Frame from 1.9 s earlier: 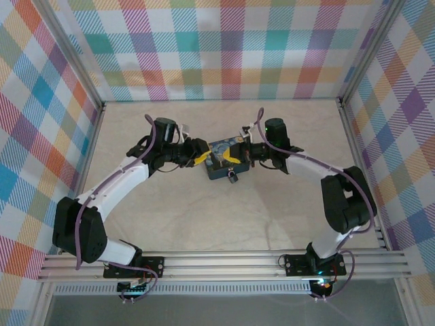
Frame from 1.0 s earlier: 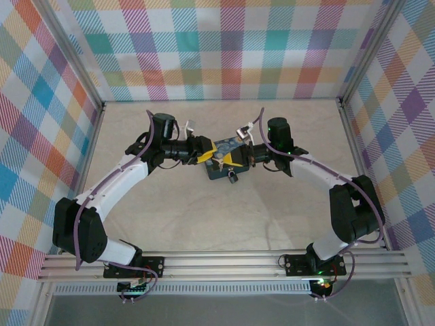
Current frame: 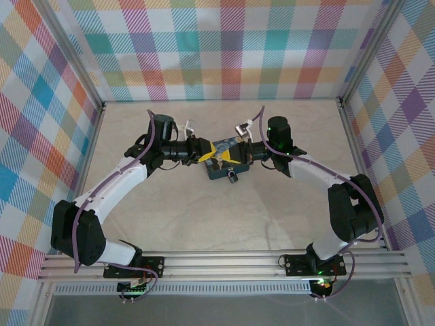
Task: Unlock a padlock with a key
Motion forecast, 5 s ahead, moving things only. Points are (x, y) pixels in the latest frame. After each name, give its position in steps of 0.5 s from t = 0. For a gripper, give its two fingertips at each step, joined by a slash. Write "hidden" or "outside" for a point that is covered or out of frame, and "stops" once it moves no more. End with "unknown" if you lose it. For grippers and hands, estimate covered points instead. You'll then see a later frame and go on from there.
robot's left gripper: (213, 151)/(215, 149) (213, 151)/(216, 149) (213, 153)/(215, 151) (214, 152)/(215, 151) (214, 152)/(214, 152) (209, 160)/(209, 160) (210, 155)/(210, 155) (210, 155)/(210, 155) (210, 155)/(210, 155) (210, 154)/(211, 154) (204, 159)/(209, 151)
robot's right gripper: (221, 154)/(221, 154) (221, 154)/(221, 154) (221, 152)/(221, 152) (220, 152)/(220, 152) (221, 154)/(222, 156) (216, 158)/(223, 150) (219, 163)/(226, 152) (217, 163)/(223, 152) (214, 158)/(219, 150) (216, 156)/(217, 154) (216, 162)/(216, 161)

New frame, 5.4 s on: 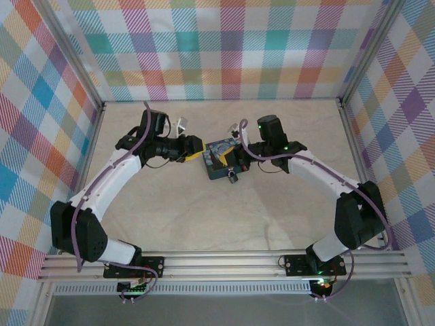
small silver keys on a ring: (209, 153) (214, 158) (218, 163) (219, 163) (219, 164) (219, 164) (216, 159) (215, 154) stops
robot's left gripper: (198, 151)/(204, 148) (207, 151)/(212, 153) (214, 157)/(217, 159) (215, 158)/(218, 160) (216, 159)/(217, 159) (216, 158)/(216, 158) (210, 149)/(210, 149) (209, 146)/(209, 146) stops
robot's right gripper: (222, 158)/(222, 157) (221, 165)/(221, 165) (220, 166)/(220, 166) (220, 164)/(220, 164) (219, 165)/(219, 165) (219, 167)/(220, 166) (218, 163)/(220, 162) (222, 151)/(226, 150) (218, 148)/(221, 147) (216, 151)/(218, 151) (214, 152)/(216, 151)

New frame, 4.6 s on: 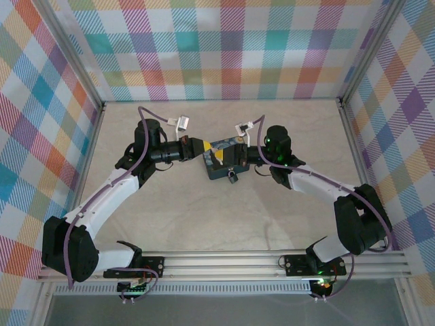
small dark padlock: (232, 177) (232, 177) (232, 177) (232, 177) (232, 177) hidden hidden hidden hidden hidden (226, 159)
small silver keys on a ring: (215, 151) (214, 152) (213, 149) (214, 151) (225, 160) (241, 162) (258, 165) (269, 167) (259, 171) (249, 175) (241, 177)
robot's left gripper: (209, 143)/(209, 143) (209, 143)/(209, 143) (209, 142)/(209, 142) (206, 144)/(210, 143) (194, 154)/(211, 147) (214, 186)/(237, 182) (227, 178)/(242, 173) (228, 176)/(236, 174) (228, 175)/(234, 173) (222, 161)/(228, 158) (226, 162)/(231, 157)
robot's right gripper: (216, 152)/(218, 151) (215, 151)/(216, 151) (215, 148)/(215, 148) (216, 150)/(216, 150) (231, 158)/(231, 158) (268, 159)/(268, 159) (273, 164)/(273, 164) (276, 166)/(276, 166) (273, 173)/(273, 173) (255, 179)/(255, 179) (244, 174)/(244, 174)

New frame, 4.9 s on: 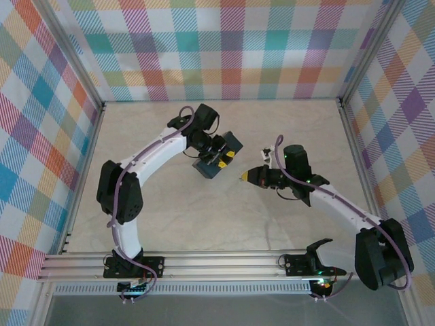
dark blue painted tin box: (217, 155) (218, 157) (219, 159) (216, 160) (215, 159) (214, 159) (212, 157) (211, 155) (203, 157) (197, 161) (204, 161)
small dark padlock: (226, 159) (225, 160) (224, 162) (223, 162) (222, 161) (221, 161) (220, 160) (219, 159) (213, 160) (206, 163) (211, 162)
small silver keys on a ring: (241, 178) (238, 173) (235, 168) (233, 169) (231, 169) (230, 168) (228, 168) (226, 165) (219, 165) (213, 168) (217, 167)
robot's left gripper: (226, 161)/(231, 156) (225, 166)/(229, 160) (226, 164)/(230, 158) (225, 164)/(229, 158) (224, 164)/(228, 158) (224, 163)/(227, 158) (222, 163)/(226, 157) (222, 162)/(226, 156) (216, 161)/(220, 155) (206, 169)/(210, 163) (212, 166)/(217, 160)
robot's right gripper: (245, 175)/(245, 175) (241, 173)/(241, 173) (238, 168)/(238, 168) (237, 169)/(237, 169) (236, 169)/(236, 169) (234, 168)/(234, 168) (231, 167)/(231, 167) (228, 164)/(228, 164) (223, 159)/(227, 161) (235, 166)/(239, 163) (224, 173)/(227, 167)

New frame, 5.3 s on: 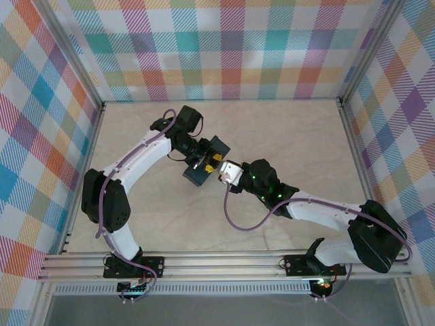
dark blue painted tin box: (207, 161) (207, 159) (209, 161) (214, 173) (215, 172) (216, 172) (217, 171) (219, 168) (219, 163) (220, 163) (217, 165)
small dark padlock: (213, 162) (213, 161) (215, 160) (217, 165) (216, 167) (216, 167) (216, 166) (219, 163) (218, 159) stops
small silver keys on a ring: (220, 168) (219, 166) (221, 166) (224, 172) (223, 175) (223, 175) (223, 175) (224, 172) (223, 167) stops
robot's left gripper: (214, 166)/(219, 161) (215, 165)/(220, 159) (217, 163)/(222, 157) (217, 167)/(222, 162) (215, 169)/(220, 164) (216, 168)/(220, 163) (198, 166)/(210, 155) (185, 155)/(200, 149) (189, 136)/(205, 132) (198, 135)/(213, 132) (207, 139)/(220, 138)
robot's right gripper: (221, 169)/(224, 163) (222, 165)/(223, 162) (225, 162)/(226, 161) (227, 169)/(234, 162) (222, 165)/(229, 162) (218, 167)/(220, 166) (223, 167)/(224, 167) (220, 164)/(220, 164) (219, 158)/(219, 158) (226, 157)/(226, 157) (226, 158)/(226, 158)

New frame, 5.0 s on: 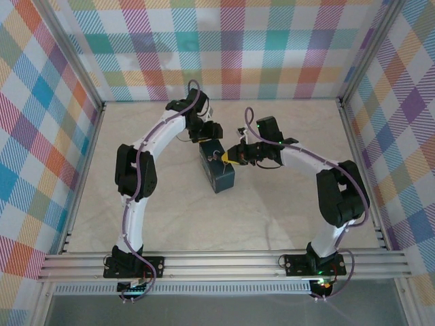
dark blue painted tin box: (217, 165) (216, 167) (215, 169) (215, 170) (215, 170) (215, 171) (214, 173) stops
small dark padlock: (220, 156) (219, 158) (219, 159) (218, 160) (219, 161) (218, 162) (217, 163) (215, 164) (218, 162) (243, 159) (260, 185)
small silver keys on a ring: (225, 165) (225, 165) (226, 166) (225, 166) (225, 166) (225, 167) (224, 169) (223, 170) (224, 168) (247, 167) (263, 188)
robot's left gripper: (207, 139)/(220, 138) (206, 138)/(218, 137) (204, 146)/(216, 145) (204, 146)/(216, 145) (204, 146)/(216, 145) (204, 146)/(216, 145) (204, 147)/(216, 145) (207, 149)/(219, 146) (207, 150)/(219, 146) (191, 138)/(206, 132) (182, 134)/(198, 128)
robot's right gripper: (226, 157)/(226, 158) (224, 156)/(226, 156) (229, 156)/(234, 155) (222, 161)/(229, 152) (222, 164)/(227, 153) (222, 162)/(225, 157) (221, 165)/(224, 161) (218, 165)/(221, 162) (217, 160)/(220, 158) (251, 161)/(256, 160) (260, 177)/(272, 178)

